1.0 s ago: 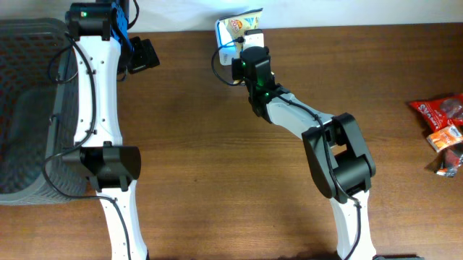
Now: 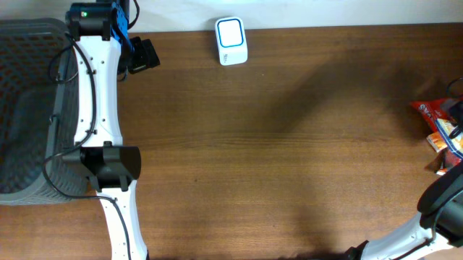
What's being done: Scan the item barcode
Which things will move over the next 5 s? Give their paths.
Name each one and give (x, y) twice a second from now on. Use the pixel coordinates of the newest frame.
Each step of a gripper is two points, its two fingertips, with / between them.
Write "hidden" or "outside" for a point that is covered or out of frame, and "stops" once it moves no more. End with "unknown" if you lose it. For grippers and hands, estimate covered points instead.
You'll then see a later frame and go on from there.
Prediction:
yellow and blue snack bag: (459, 139) (444, 147) stops
robot's left gripper: (116, 81)/(151, 67) (116, 81)/(151, 67) (116, 81)/(151, 67) (116, 81)/(151, 67) (116, 81)/(151, 67) (116, 81)/(151, 67) (116, 81)/(151, 67) (116, 81)/(151, 67) (114, 83)/(150, 69) (104, 185)/(142, 170) (101, 165)/(143, 158)
robot's right gripper: outside (443, 73)/outside (313, 158)/(348, 167) (308, 163)/(340, 171) (328, 154)/(362, 156) (333, 155)/(370, 155) stops

